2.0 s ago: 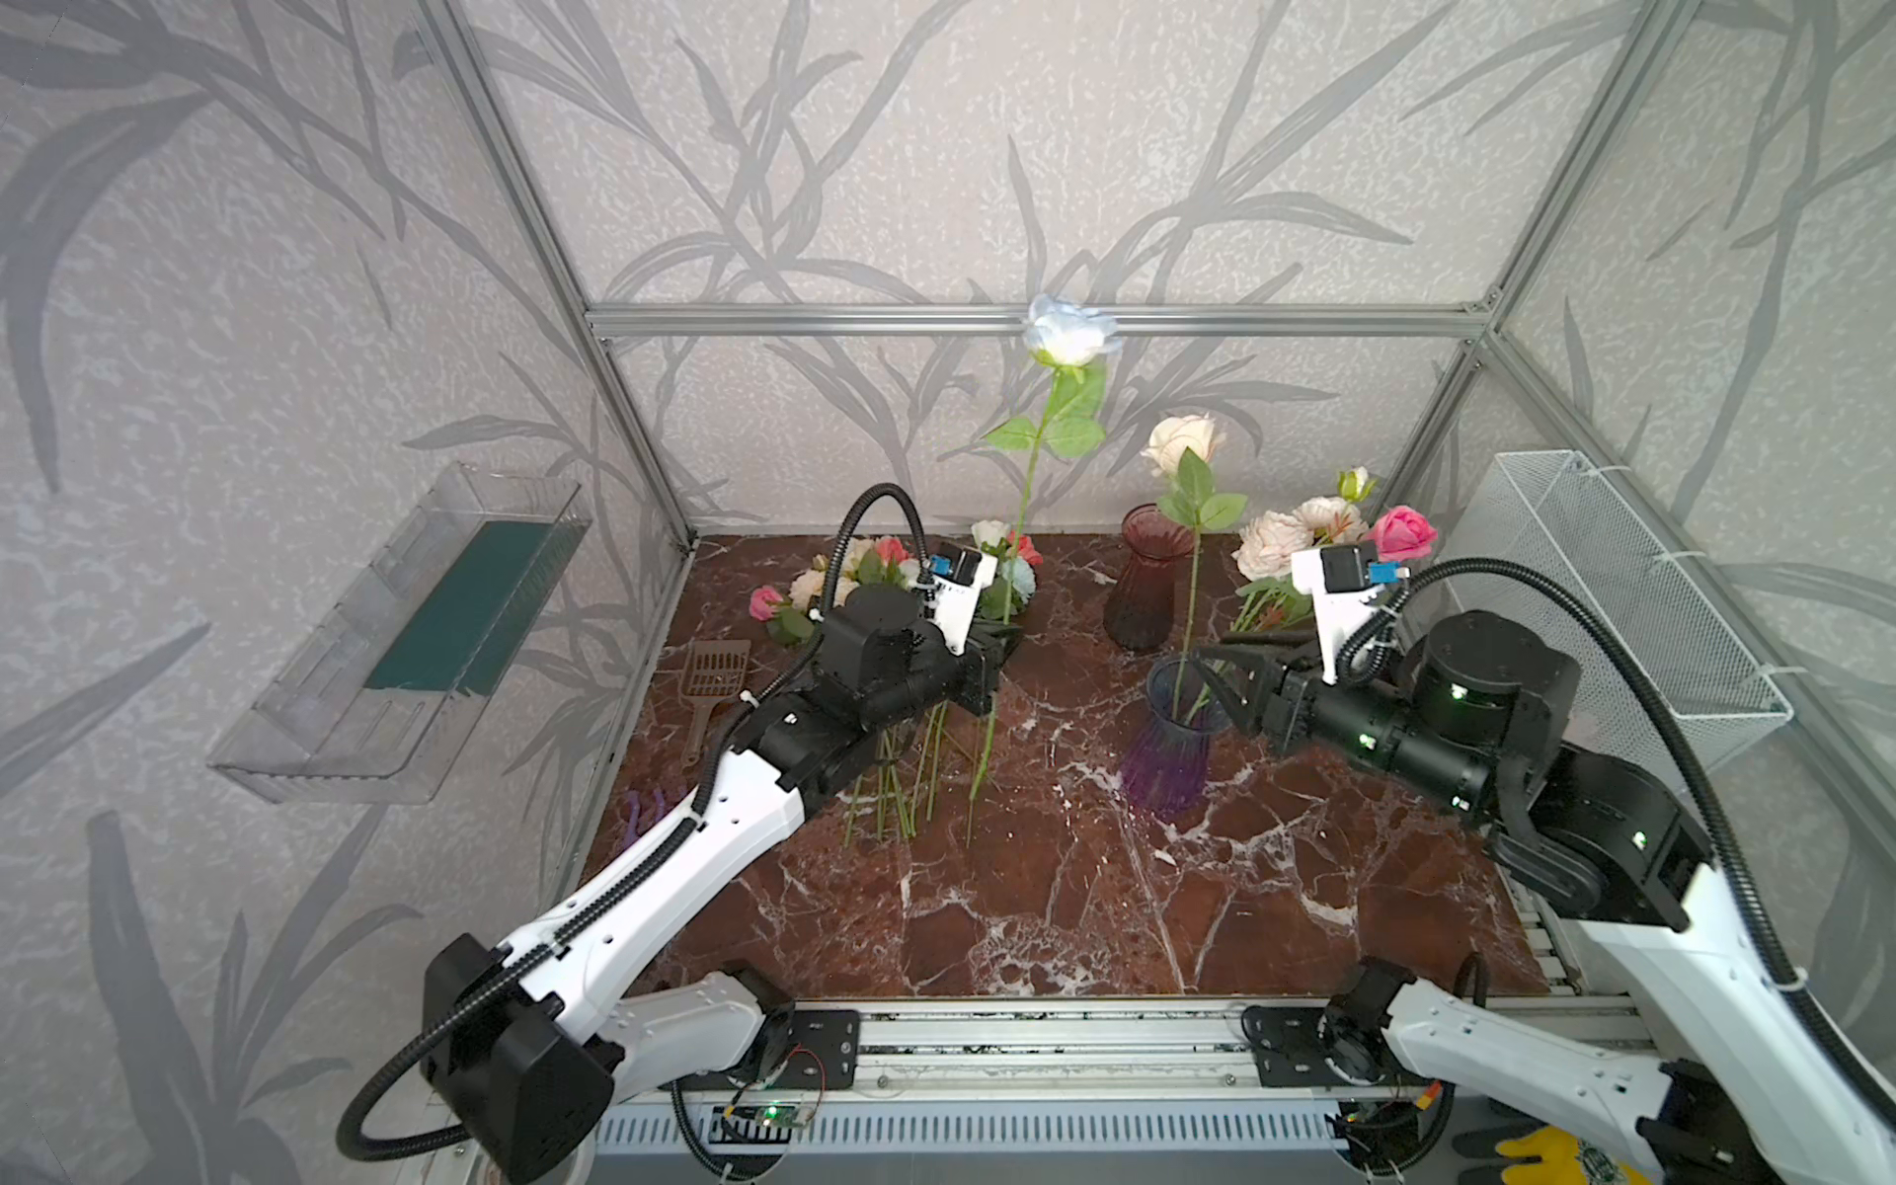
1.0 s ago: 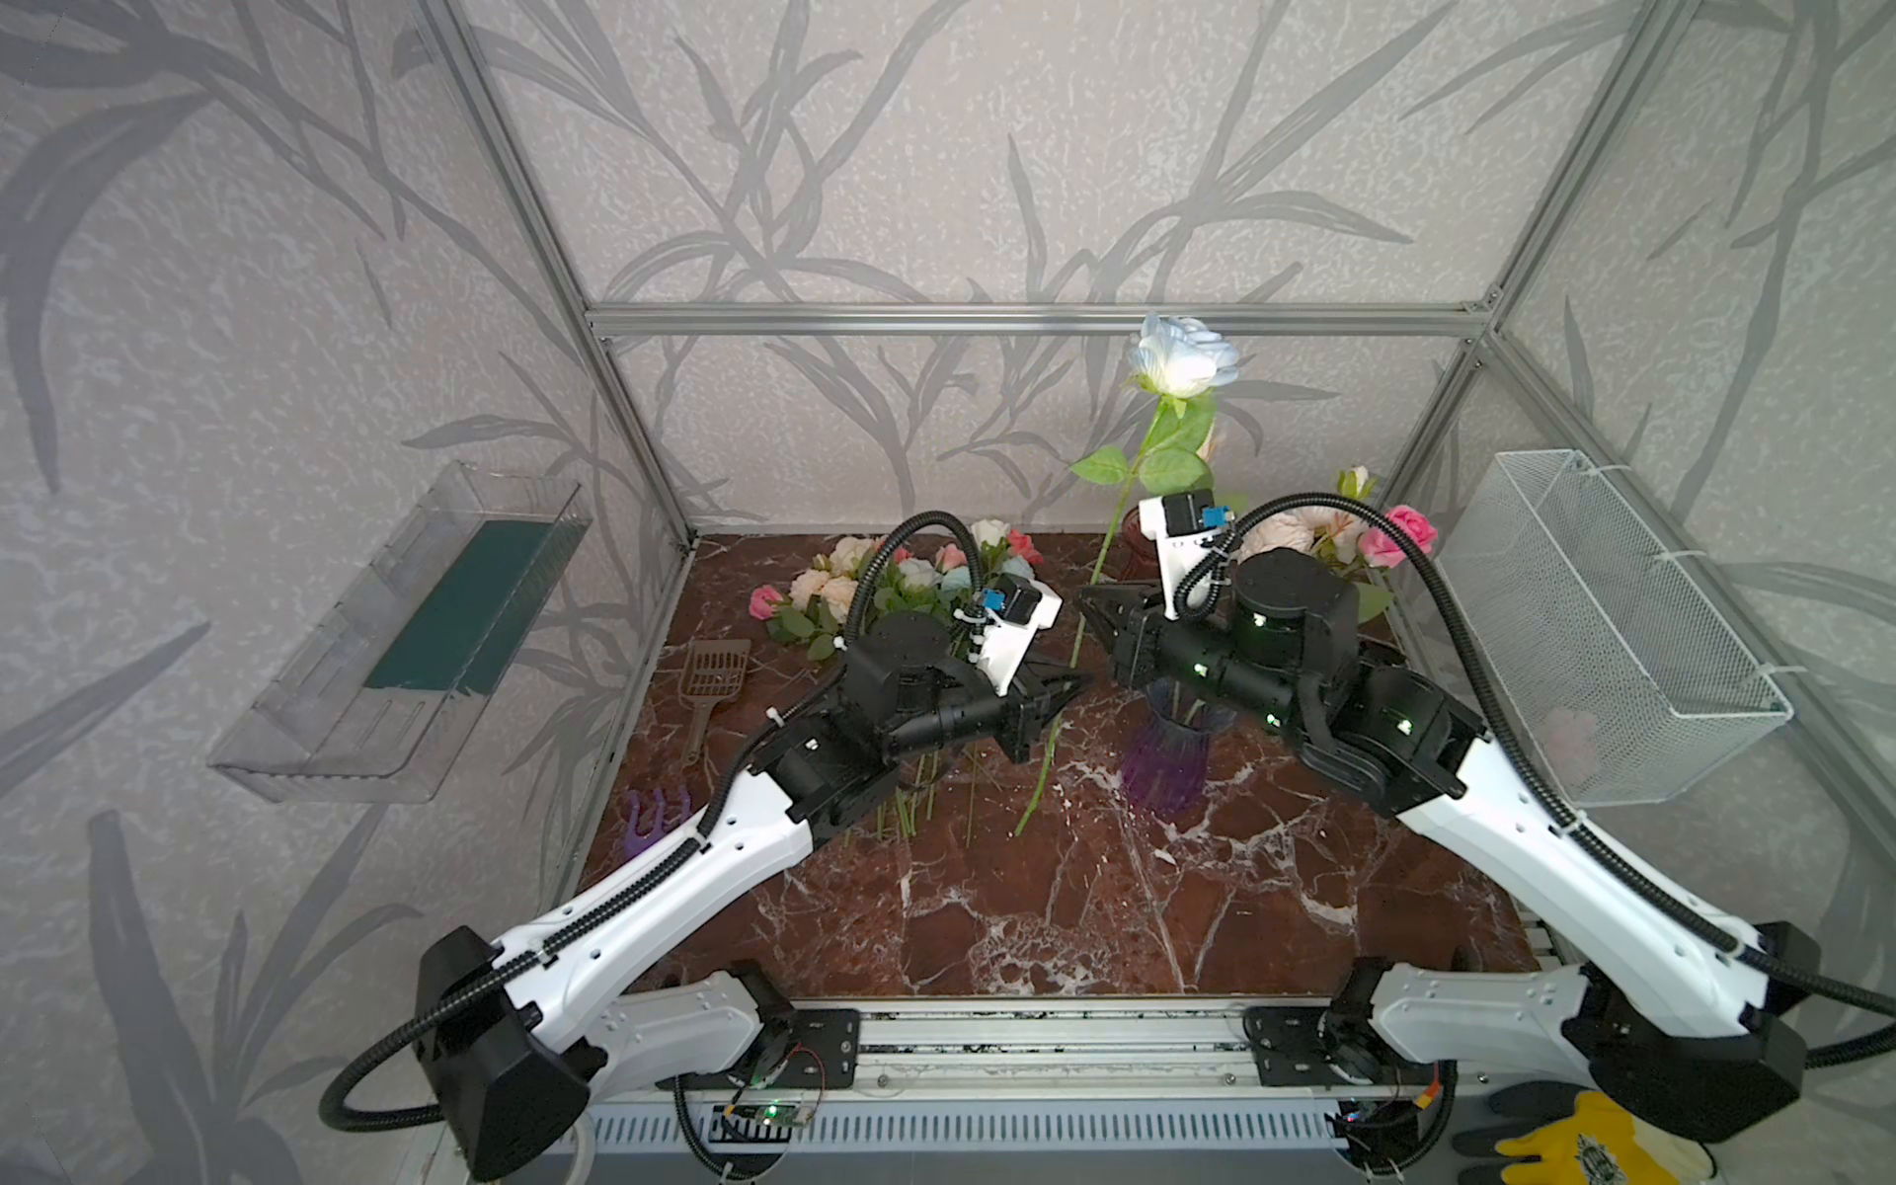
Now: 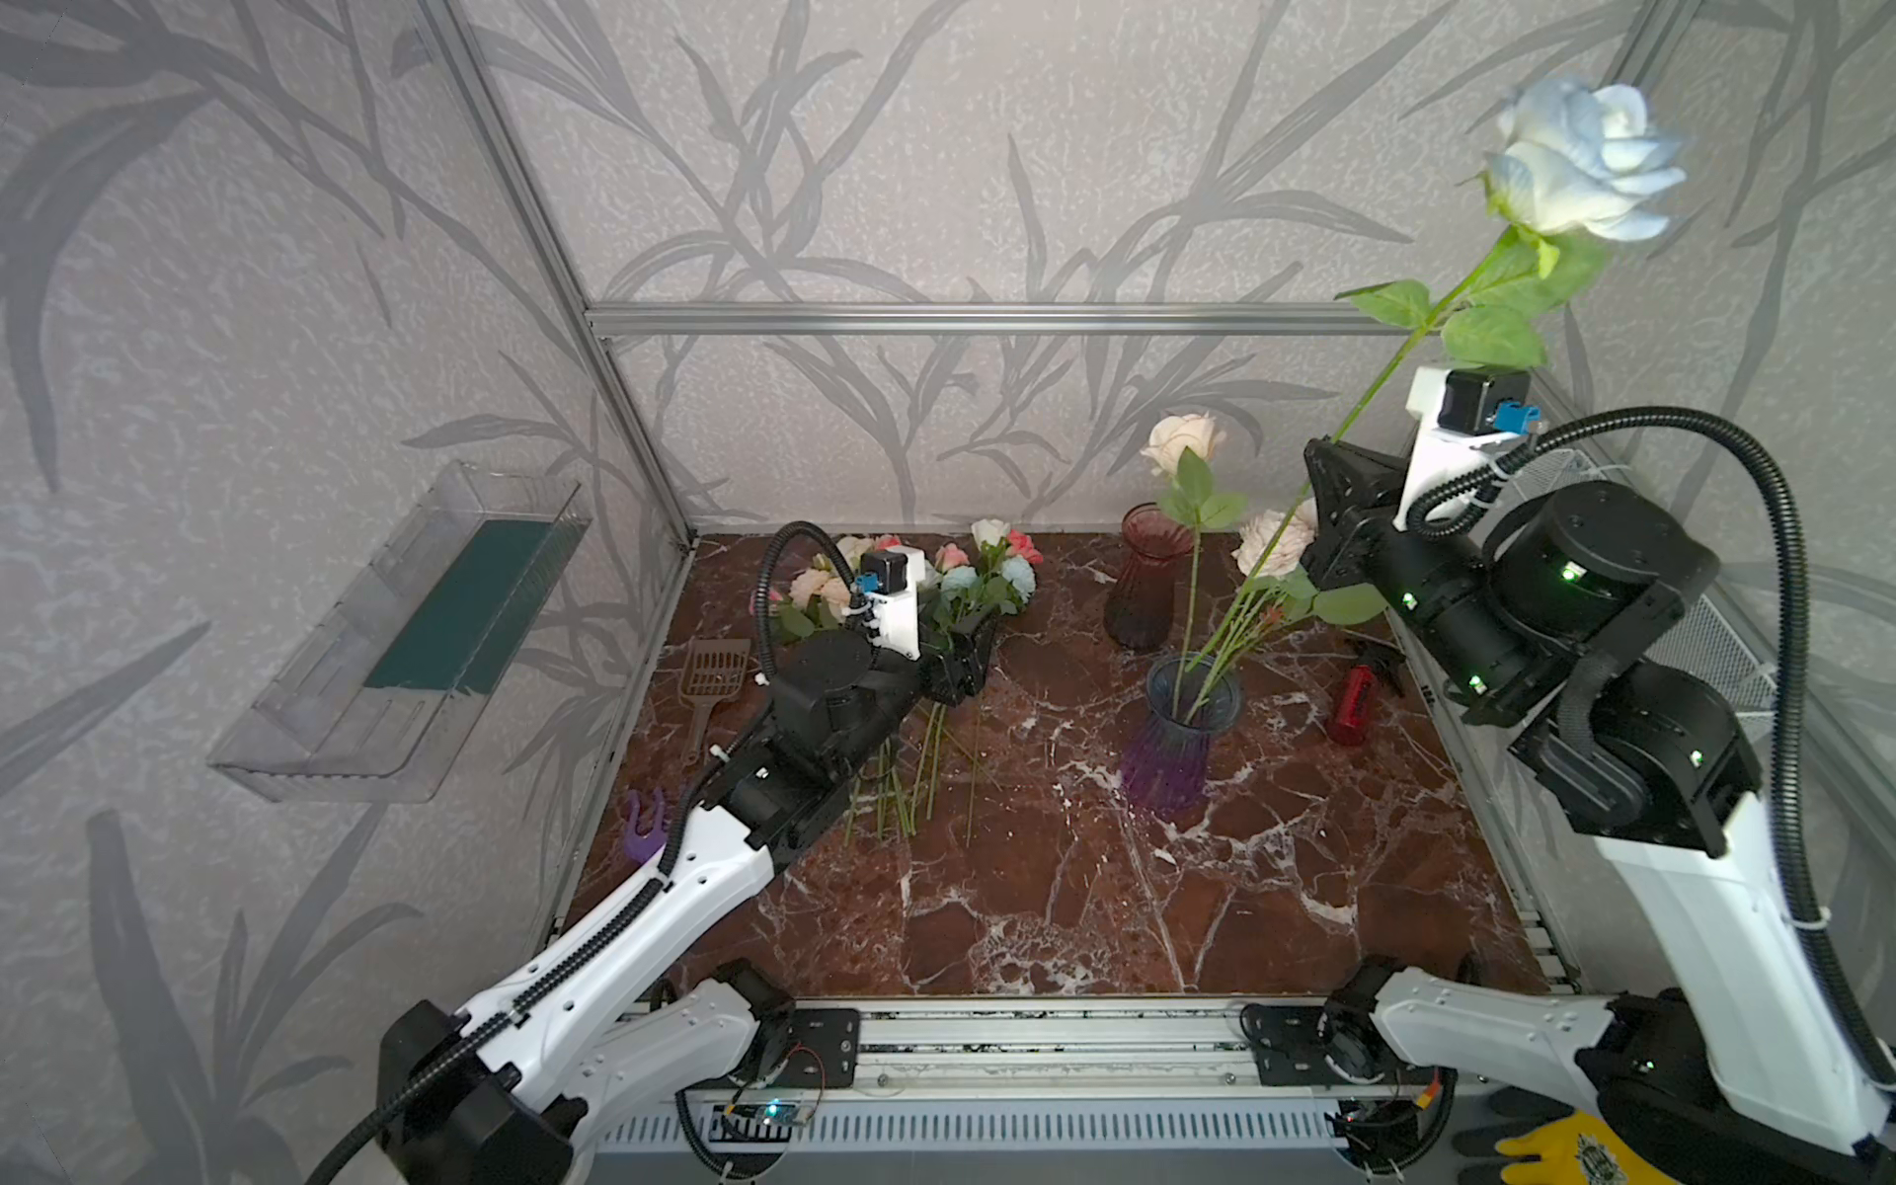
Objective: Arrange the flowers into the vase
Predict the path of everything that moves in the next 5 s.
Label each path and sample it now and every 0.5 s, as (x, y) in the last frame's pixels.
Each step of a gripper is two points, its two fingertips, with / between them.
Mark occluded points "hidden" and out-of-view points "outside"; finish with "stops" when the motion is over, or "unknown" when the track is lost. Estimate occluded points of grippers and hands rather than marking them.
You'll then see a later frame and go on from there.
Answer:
pale blue rose: (1428, 326) (1332, 425) (1235, 523) (1158, 563) (1125, 559) stops
white rose: (984, 628) (984, 628) (984, 628) (984, 628) (984, 628) (984, 628) (983, 614) (965, 545) (988, 498) (1088, 528) (1168, 588)
robot's left gripper: (940, 593)/(995, 608) (934, 590)/(987, 601) (932, 587)/(984, 597) (933, 590)/(984, 598) (945, 615)/(987, 615) (967, 706)/(997, 708) (985, 711)/(986, 711) (975, 654)/(975, 654) (1002, 623)/(1003, 623) (1096, 704)/(1096, 704) (1119, 739)/(1119, 739)
robot's right gripper: (1304, 449)/(1306, 448) (1240, 529)/(1242, 528) (1206, 604)/(1215, 601) (1250, 610)/(1267, 607) (1308, 645)/(1326, 643) (1301, 737)/(1333, 736) (1296, 745)/(1333, 742) (1302, 741)/(1339, 736) (1258, 723)/(1295, 718) (1225, 693)/(1253, 689) (1138, 664)/(1164, 650)

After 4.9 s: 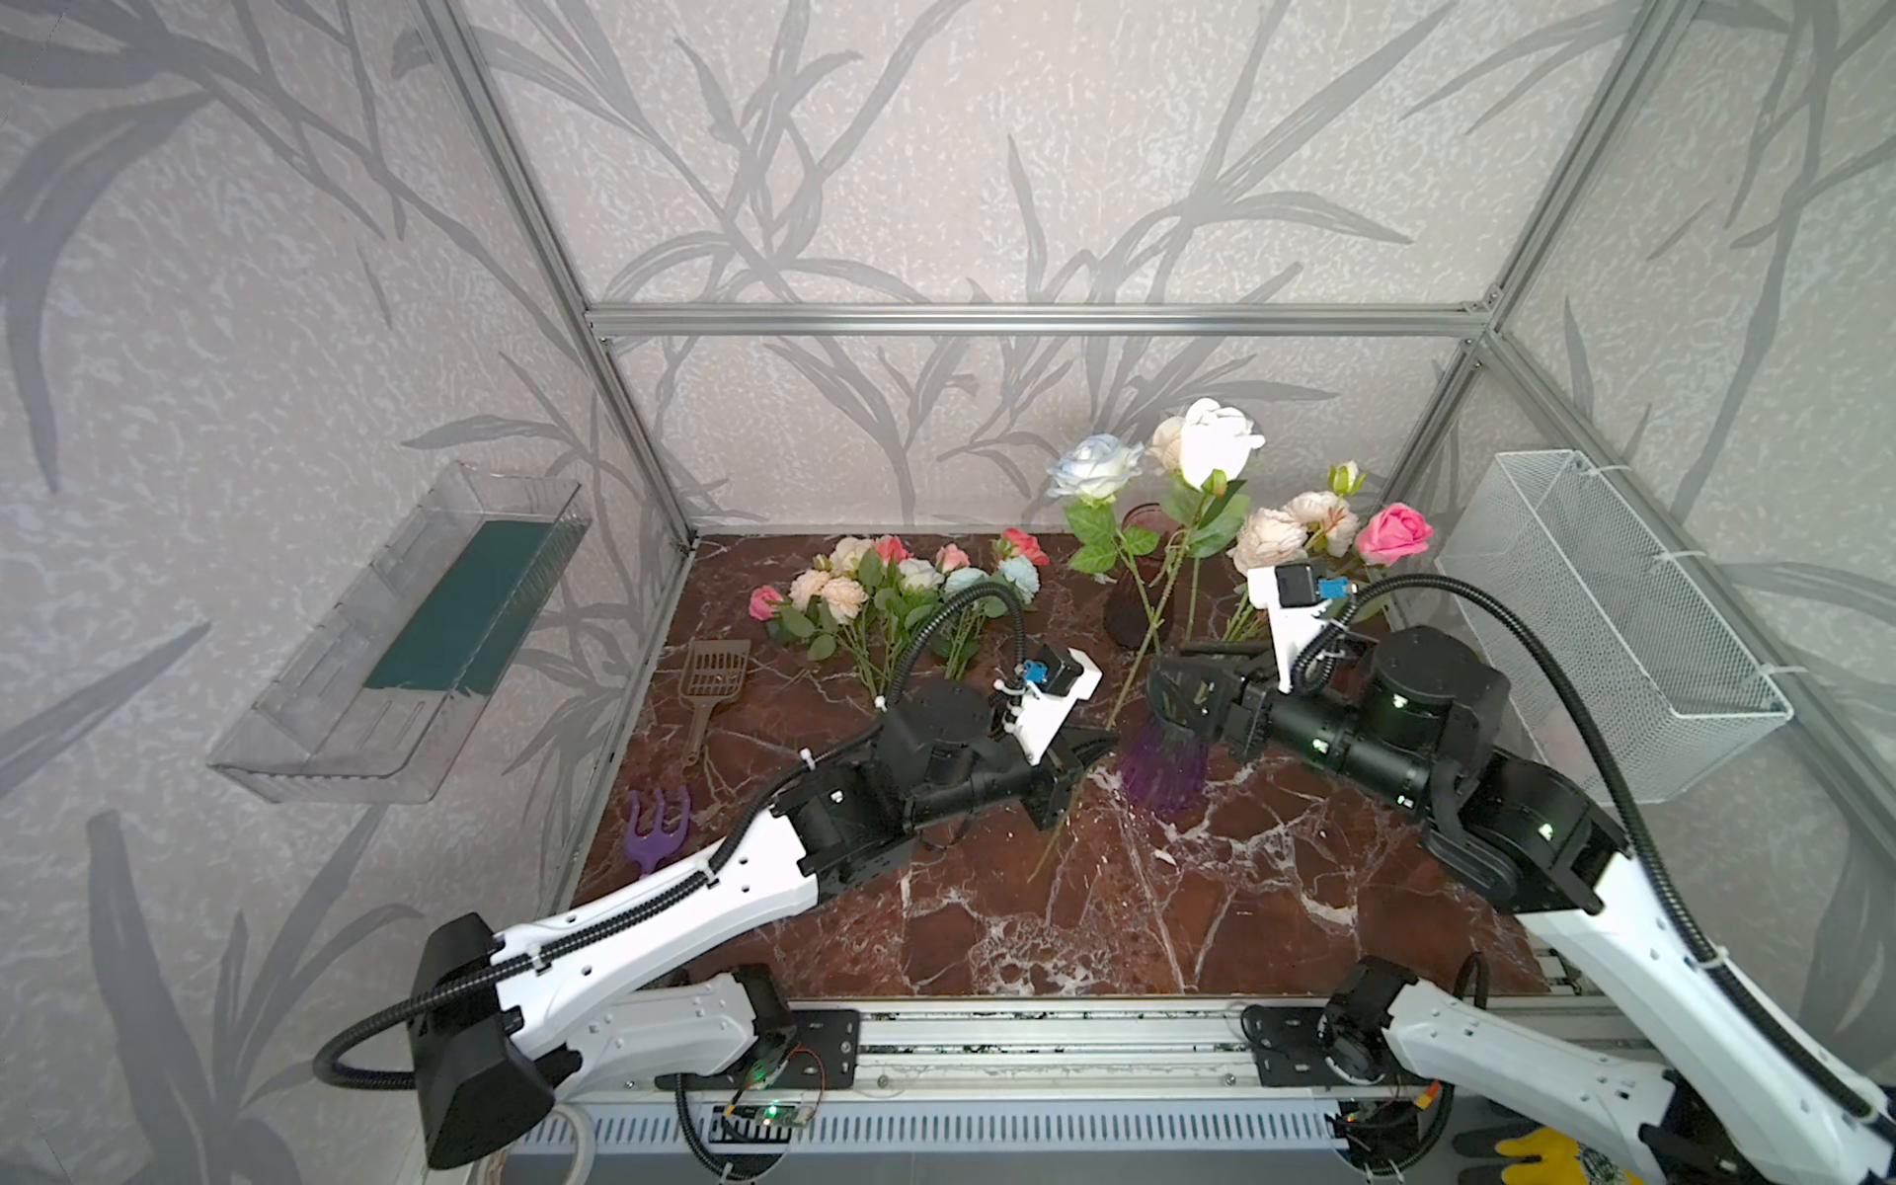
white rose: (1167, 590) (1169, 583) (1272, 481) (1328, 418) (1277, 478) (1210, 550) (1197, 563) stops
robot's left gripper: (1119, 738)/(1119, 739) (1116, 732)/(1116, 732) (1039, 663)/(1087, 701) (965, 621)/(1020, 643) (960, 615)/(1014, 634) (964, 617)/(1018, 636) (959, 618)/(1011, 633) (948, 623)/(981, 627) (935, 675)/(954, 677) stops
robot's right gripper: (1155, 665)/(1180, 653) (1112, 658)/(1117, 656) (1164, 600)/(1166, 599) (1301, 491)/(1303, 490) (1257, 558)/(1260, 557) (1214, 623)/(1237, 617) (1275, 628)/(1299, 623) (1298, 704)/(1320, 701) (1280, 724)/(1303, 720) stops

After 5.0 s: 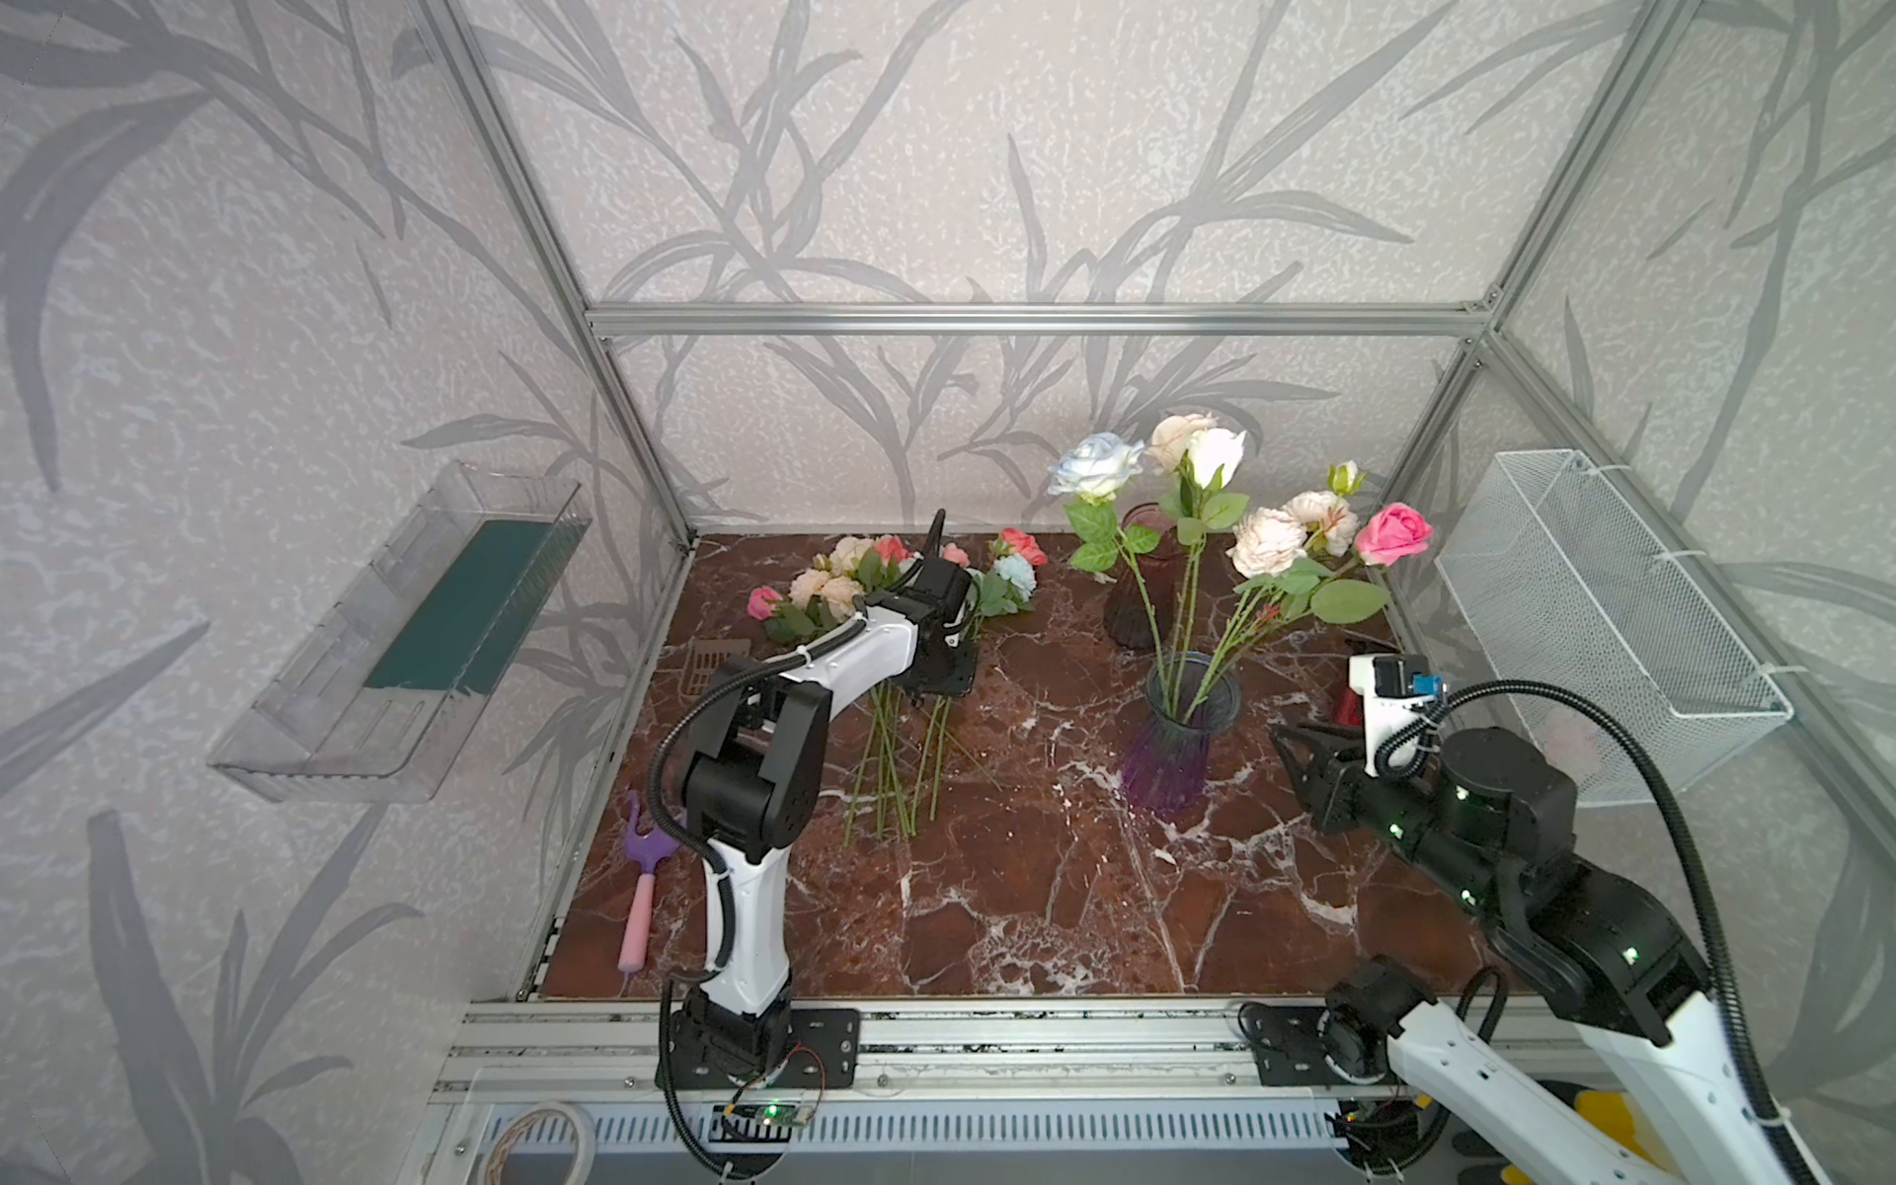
turquoise peony spray: (966, 634) (966, 634) (964, 630) (961, 590) (967, 517) (1051, 495) (1070, 495) (1068, 495) (1205, 461) (1291, 457) (1283, 502)
robot's left gripper: (938, 681)/(961, 683) (934, 678)/(951, 679) (942, 689)/(946, 689) (948, 631)/(950, 631) (954, 597)/(956, 598) (1031, 611)/(1032, 612) (1048, 623)/(1048, 624) (1047, 622)/(1048, 623) (1004, 597)/(1036, 627) (950, 582)/(992, 600) (947, 579)/(990, 595)
robot's right gripper: (1273, 729)/(1295, 726) (1264, 726)/(1286, 723) (1263, 727)/(1286, 723) (1275, 715)/(1298, 711) (1254, 689)/(1274, 685) (1103, 688)/(1128, 671) (1036, 667)/(1051, 659) (1022, 655)/(1028, 652) (1078, 643)/(1080, 642) (1239, 569)/(1241, 568) (1219, 603)/(1221, 603)

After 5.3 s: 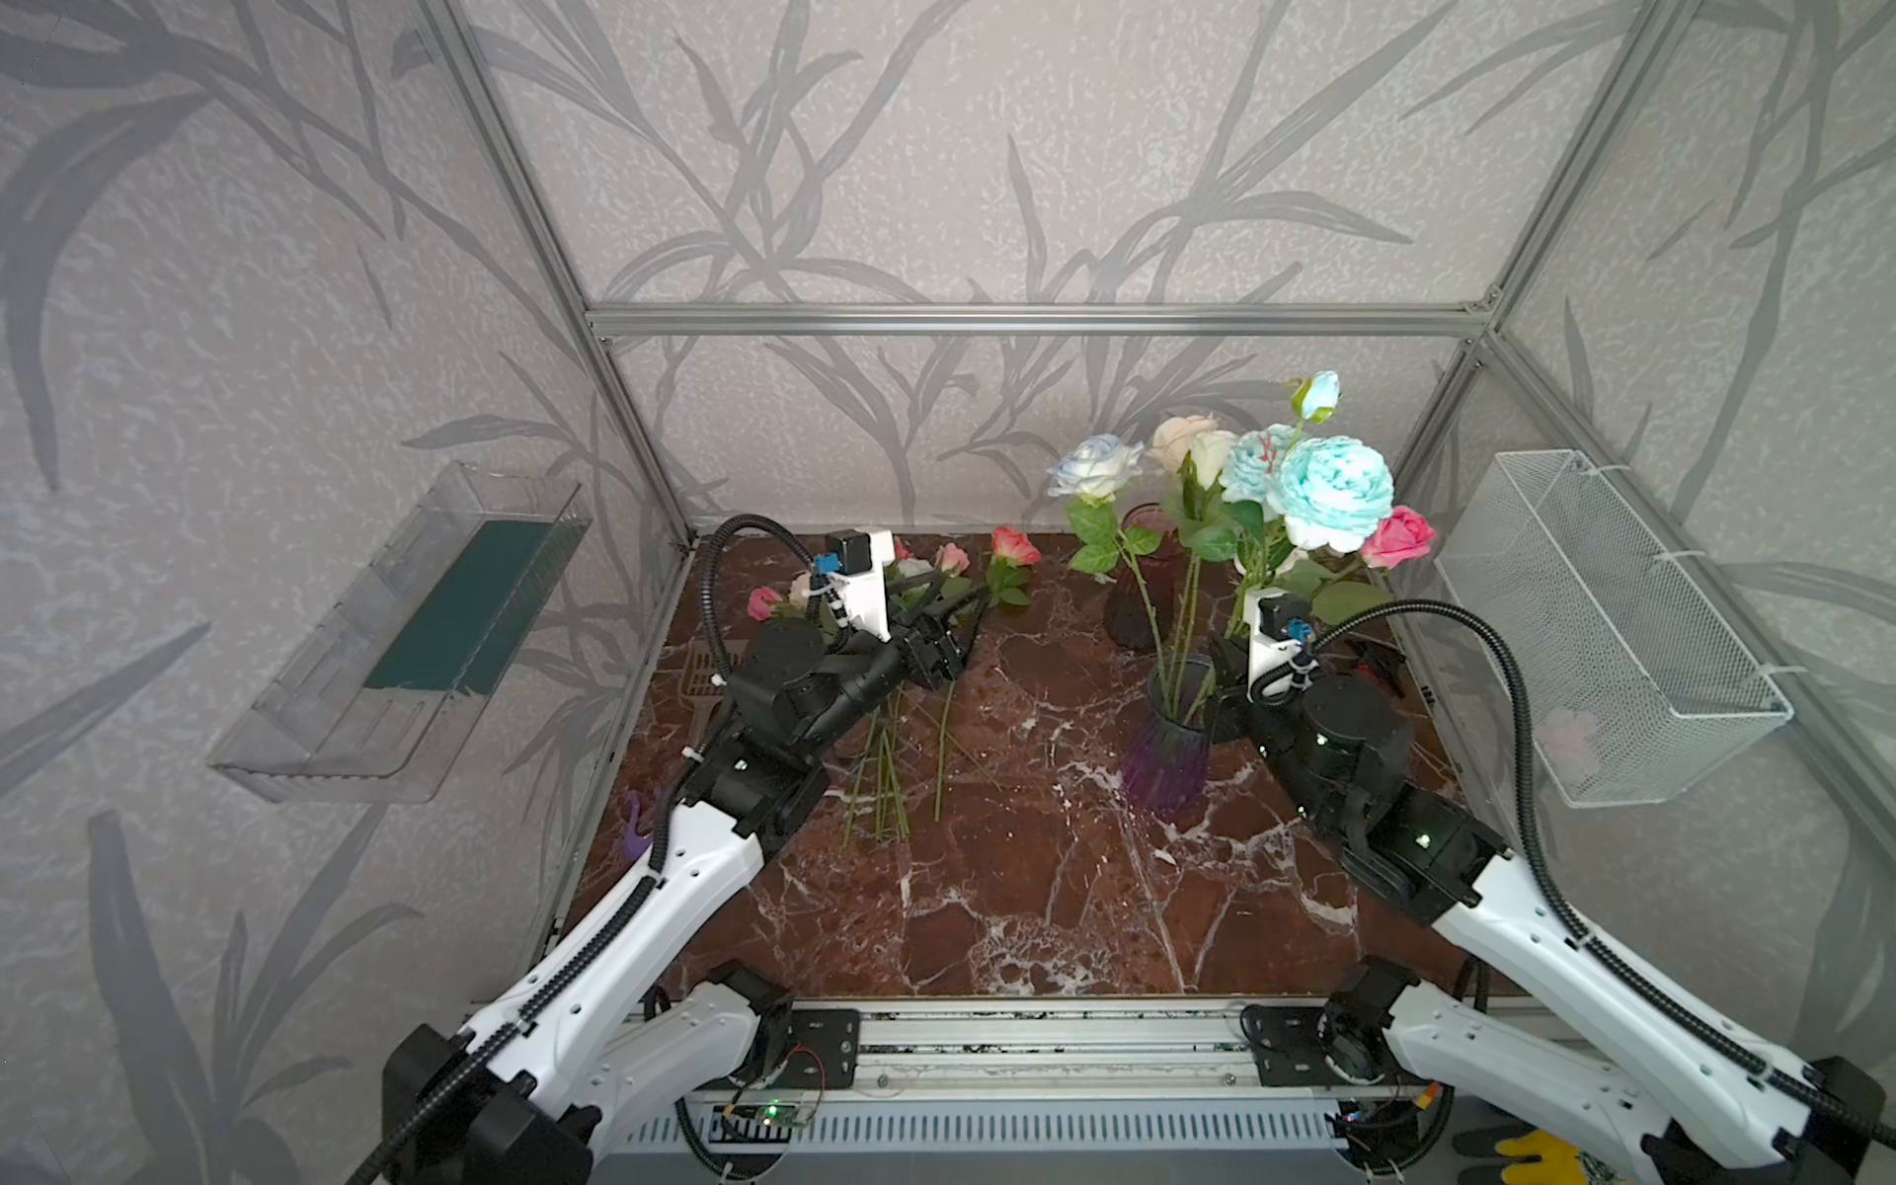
turquoise peony spray: (1280, 533) (1206, 592) stops
coral rose: (978, 628) (978, 628) (978, 628) (978, 628) (977, 625) (973, 601) (969, 576) (1016, 546) (1067, 515) (1110, 487) (1282, 454)
robot's left gripper: (942, 575)/(985, 589) (946, 576)/(987, 589) (945, 577)/(986, 589) (919, 589)/(959, 583) (921, 642)/(950, 637) (947, 695)/(958, 694) (954, 665)/(954, 665) (961, 596)/(961, 596) (1064, 651)/(1064, 651) (1070, 662)/(1070, 663) (1036, 627)/(1070, 665)
robot's right gripper: (1215, 634)/(1219, 633) (1203, 646)/(1236, 641) (1241, 644)/(1276, 642) (1294, 704)/(1328, 701) (1301, 753)/(1335, 751) (1293, 754)/(1327, 752) (1297, 741)/(1330, 739) (1231, 676)/(1263, 666) (1087, 639)/(1117, 616) (1065, 592)/(1073, 588) (1071, 578)/(1071, 577)

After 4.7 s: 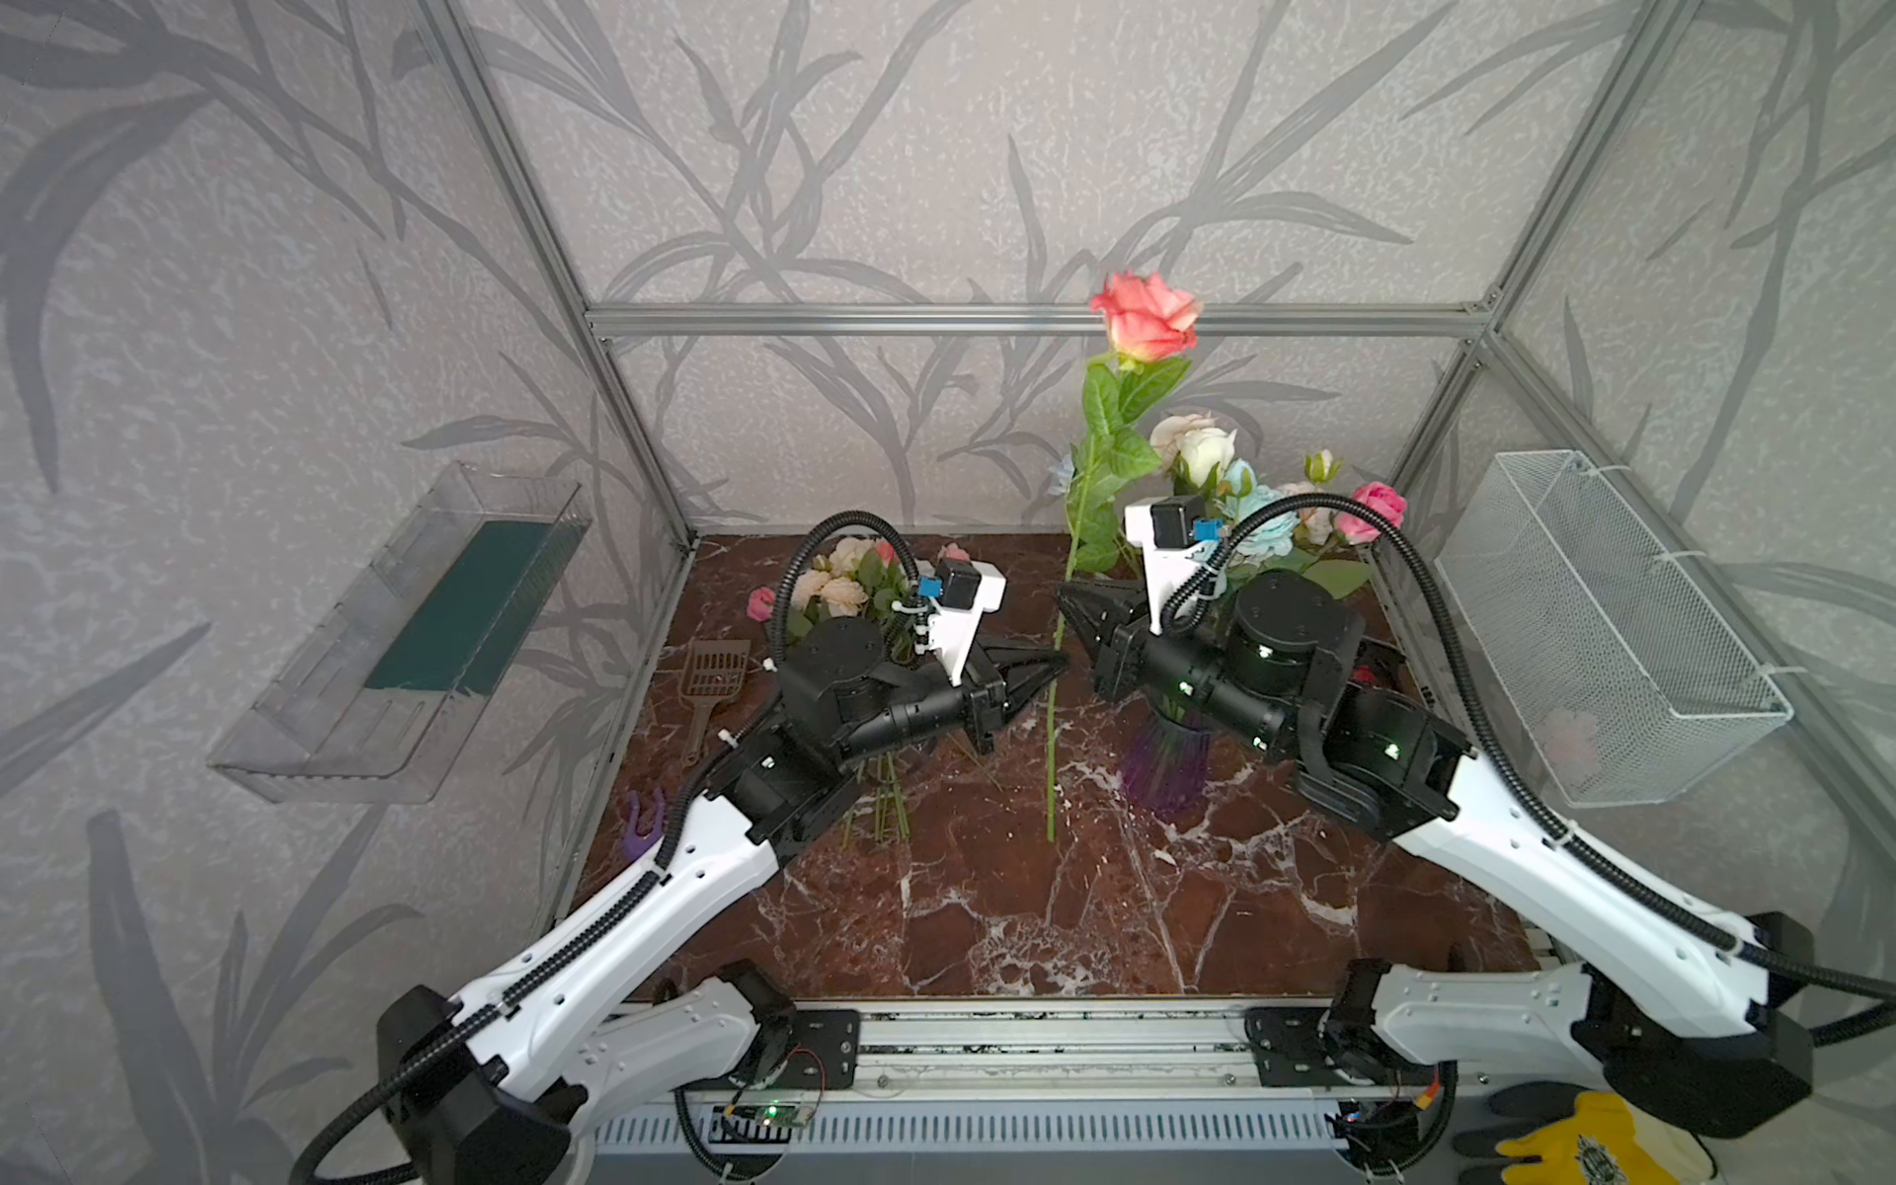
coral rose: (1105, 483) (1437, 429) (1475, 438) (1401, 451) (1333, 514) (1257, 574) (1227, 630) (1258, 658) (1305, 653) (1326, 632) (1316, 602)
robot's left gripper: (1067, 659)/(1068, 660) (980, 608)/(1024, 638) (953, 592)/(1001, 612) (948, 587)/(996, 604) stops
robot's right gripper: (1060, 587)/(1060, 586) (1170, 550)/(1171, 550) (1314, 541)/(1315, 541) (1274, 534)/(1275, 534) (1229, 588)/(1230, 588) (1209, 612)/(1232, 609) (1238, 631)/(1280, 625) (1277, 663)/(1312, 658) (1332, 683)/(1358, 686) (1270, 701)/(1294, 710) (1226, 701)/(1249, 710)

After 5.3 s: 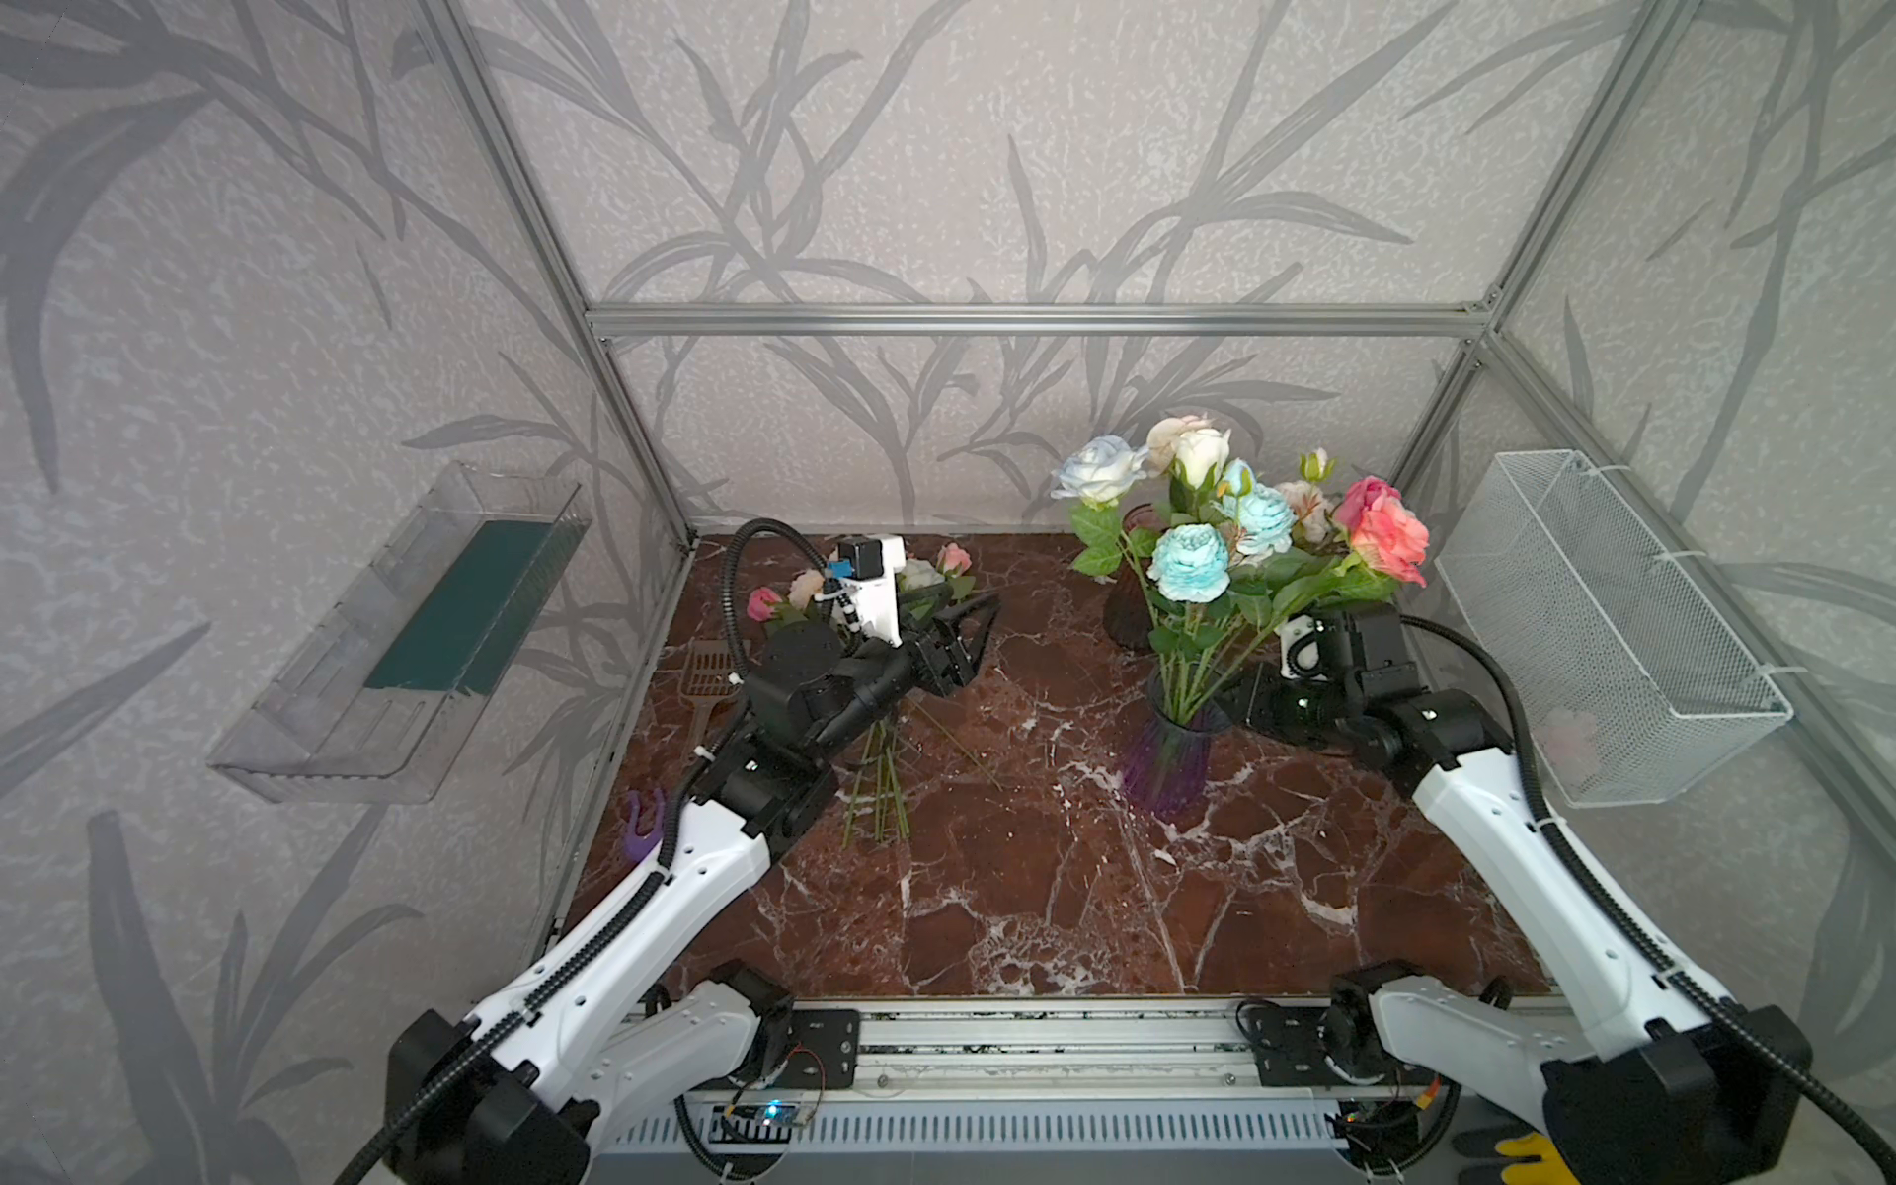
pale blue rose: (1123, 560) (1126, 569) (1154, 517) (1183, 466) (1212, 415) stops
white rose: (1194, 560) (1191, 566) (1216, 517) (1240, 469) (1265, 421) (1277, 415) stops
turquoise peony spray: (1209, 592) (1215, 598) (1234, 546) (1254, 494) (1274, 441) stops
coral rose: (1318, 590) (1330, 587) (1341, 538) (1352, 490) (1363, 441) (1366, 435) (1375, 456) (1381, 469) (1388, 482) stops
purple glass vase: (1176, 741) (1179, 747) (1195, 691) (1211, 636) (1227, 581) stops
cream rose: (1191, 539) (1182, 545) (1207, 501) (1231, 456) (1256, 412) stops
blush peony spray: (1259, 566) (1253, 563) (1277, 520) (1300, 478) (1324, 435) (1333, 433) stops
bright pink rose: (1312, 569) (1309, 563) (1324, 518) (1339, 474) (1354, 430) (1363, 427) stops
robot's right gripper: (1217, 694)/(1235, 701) (1225, 692)/(1231, 694) (1244, 688)/(1249, 690) (1271, 608)/(1276, 611) (1274, 532)/(1279, 535) (1279, 515)/(1298, 527) (1285, 544)/(1310, 561) (1280, 584)/(1301, 602) (1260, 607)/(1281, 627) (1198, 593)/(1223, 615) (1182, 529)/(1207, 556)

